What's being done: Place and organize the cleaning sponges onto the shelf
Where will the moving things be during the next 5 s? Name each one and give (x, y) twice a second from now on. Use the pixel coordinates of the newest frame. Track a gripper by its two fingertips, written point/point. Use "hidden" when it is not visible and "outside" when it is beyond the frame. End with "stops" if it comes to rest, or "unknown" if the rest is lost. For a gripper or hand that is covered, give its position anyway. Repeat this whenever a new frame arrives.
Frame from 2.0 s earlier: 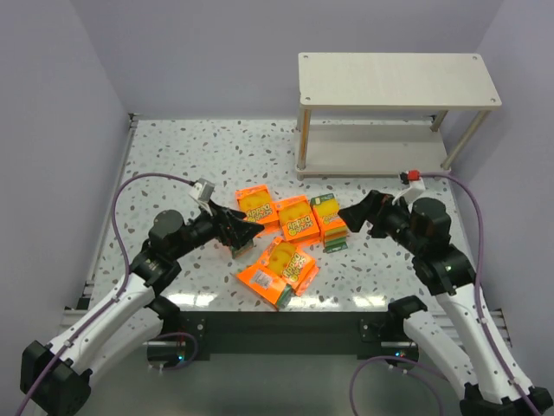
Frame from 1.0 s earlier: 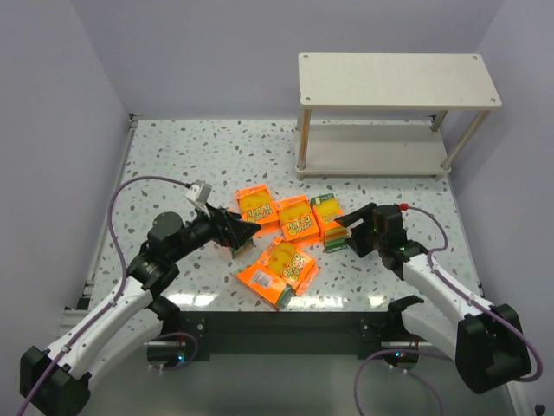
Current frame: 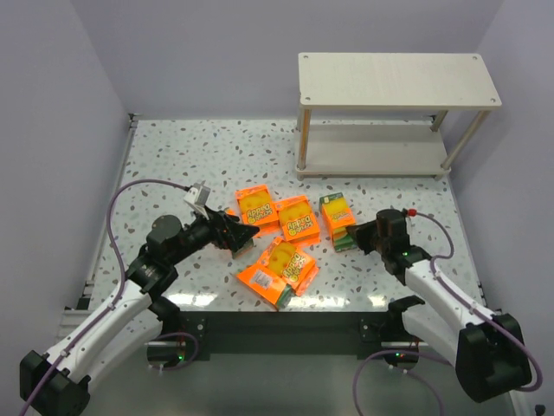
striped sponge multipack with orange wrapper: (338, 222) (346, 216) (355, 187) (373, 163) (400, 149) (414, 147) stops
robot's left gripper: (239, 218)/(257, 227) (239, 220)/(257, 228) (240, 220)/(258, 229) (238, 222)/(256, 231) (238, 223)/(257, 231) (241, 223)/(259, 231) (242, 222)/(259, 231) (242, 221)/(260, 230) (239, 227)/(258, 232) (238, 232)/(258, 235) (238, 232)/(257, 235)
robot's right gripper: (348, 229)/(348, 229) (357, 227)/(357, 227) (360, 197)/(360, 197) (388, 158)/(388, 158) (408, 157)/(408, 157) (425, 156)/(425, 156) (425, 145)/(425, 158) (407, 158)/(411, 175) (323, 232)/(335, 239) (302, 271)/(319, 275) (300, 268)/(312, 274)

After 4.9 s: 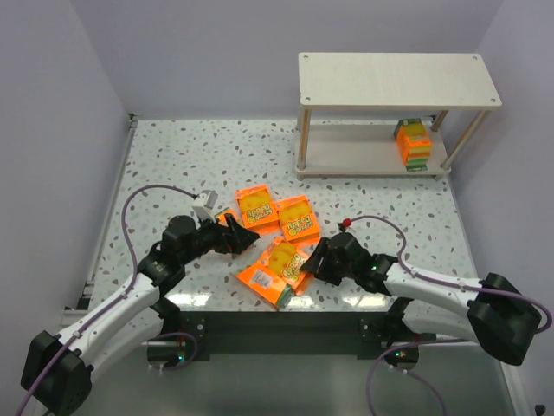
orange Scrub Daddy box: (287, 264) (284, 263) (282, 262) (280, 261) (280, 261) (285, 261) (299, 230) (335, 147) (413, 90) (461, 62) (477, 62)
robot's right gripper: (301, 268)/(314, 274) (305, 265)/(306, 266) (306, 268)/(315, 273) (299, 261)/(307, 266) (295, 265)/(300, 268) (302, 265)/(302, 265) (319, 242)/(319, 242) (353, 168)/(353, 168) (429, 112)/(429, 112) (475, 83)/(475, 83) (489, 83)/(489, 83)

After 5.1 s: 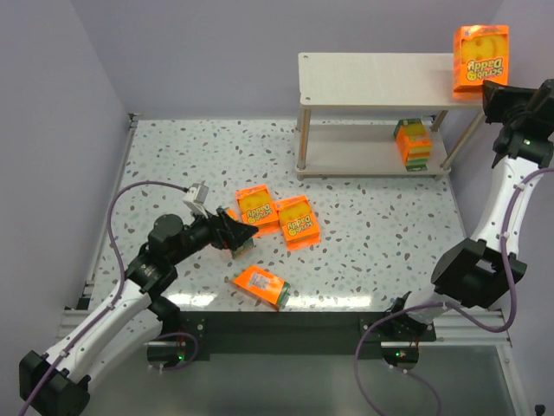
striped sponge multipack with orange wrapper: (261, 287) (261, 287) (261, 287) (261, 287) (261, 287) (261, 287) (265, 283) (277, 271) (281, 266) stops
orange Scrub Daddy box: (480, 62) (477, 68) (466, 81) stops
robot's left gripper: (238, 222)/(256, 227) (243, 225)/(259, 231) (243, 226)/(259, 232) (241, 226)/(257, 232) (230, 230)/(251, 230) (230, 231)/(246, 230) (242, 255)/(242, 255) (256, 276)/(256, 276) (287, 299)/(287, 299) (281, 259)/(281, 259) (265, 256)/(265, 256)
robot's right gripper: (488, 83)/(488, 84) (484, 88)/(484, 89) (478, 87)/(475, 96) (487, 75)/(482, 91) (348, 182)/(357, 188) (293, 281)/(305, 278) (272, 319)/(275, 317) (285, 286)/(285, 286) (301, 264)/(301, 264) (298, 263)/(300, 263) (290, 259)/(290, 259)

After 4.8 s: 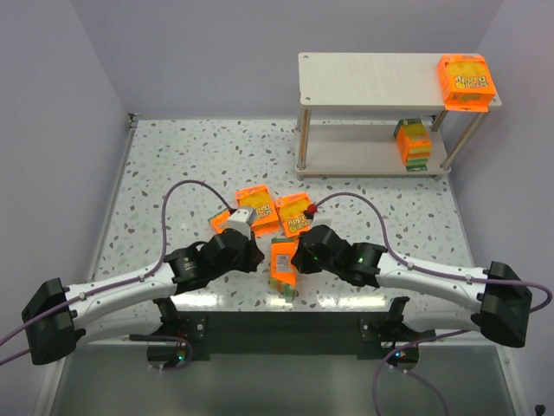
striped sponge multipack with orange wrapper: (283, 267) (285, 268) (312, 266) (318, 269) (318, 269) (318, 269) (323, 267) (333, 264) (328, 261) (324, 258) (324, 257)
robot's left gripper: (263, 255)/(263, 255) (271, 263)/(271, 263) (300, 268)/(300, 268) (320, 255)/(320, 255) (313, 244)/(313, 244) (291, 275)/(291, 275) (316, 288)/(316, 288) (335, 282)/(335, 282) (315, 268)/(315, 268) (281, 256)/(281, 256) (278, 258)/(278, 258)
robot's right gripper: (293, 260)/(293, 260) (290, 262)/(290, 262) (311, 257)/(311, 257) (335, 260)/(335, 260) (336, 252)/(352, 256) (316, 269)/(335, 273) (320, 270)/(339, 279) (337, 266)/(357, 279) (333, 259)/(345, 270) (332, 260)/(339, 267) (336, 260)/(337, 262)

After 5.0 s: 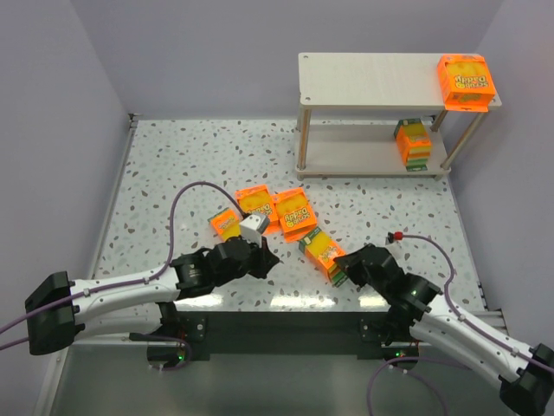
striped sponge multipack with orange wrapper: (325, 257) (344, 251) (349, 241) (356, 206) (367, 165) (374, 148) (375, 147) (373, 146) stops
robot's left gripper: (278, 258)/(278, 258) (276, 259)/(276, 259) (276, 259)/(276, 259) (275, 257)/(275, 257) (274, 257)/(274, 257) (274, 256)/(274, 256) (274, 256)/(274, 256) (274, 258)/(274, 258) (273, 255)/(273, 255) (228, 234)/(250, 233) (207, 215)/(207, 215)
robot's right gripper: (336, 260)/(338, 262) (353, 253)/(354, 255) (357, 243)/(358, 245) (366, 206)/(366, 208) (379, 164)/(380, 165) (382, 148)/(382, 149) (381, 150)/(381, 151) (379, 147)/(379, 148) (381, 135)/(380, 154) (351, 173)/(365, 187) (321, 228)/(338, 232)

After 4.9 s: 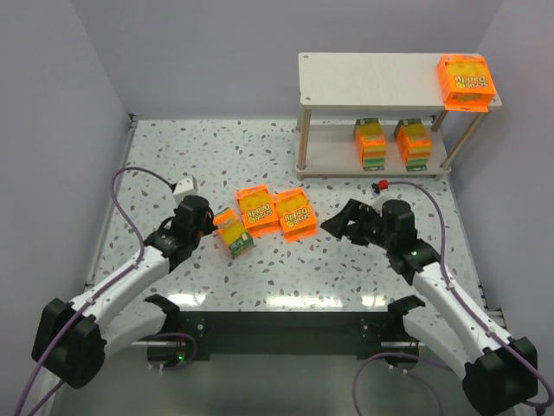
striped sponge multipack with orange wrapper: (232, 232) (232, 232) (249, 256) (264, 269) (274, 264) (279, 254) (280, 252) (280, 252) (280, 252) (281, 252) (285, 253)
robot's left gripper: (208, 217)/(208, 217) (209, 209)/(209, 209) (226, 243)/(226, 243) (245, 257)/(245, 257) (256, 258)/(256, 258) (295, 291)/(295, 291) (306, 286)/(306, 286) (256, 233)/(256, 233) (244, 233)/(244, 233) (257, 237)/(257, 237) (255, 248)/(255, 248)
robot's right gripper: (322, 224)/(340, 229) (311, 261)/(316, 261) (294, 277)/(298, 276) (280, 291)/(284, 290) (293, 280)/(302, 278) (292, 236)/(301, 236) (299, 217)/(318, 218) (297, 245)/(313, 250) (283, 250)/(295, 256) (284, 252)/(294, 257) (292, 251)/(292, 251)

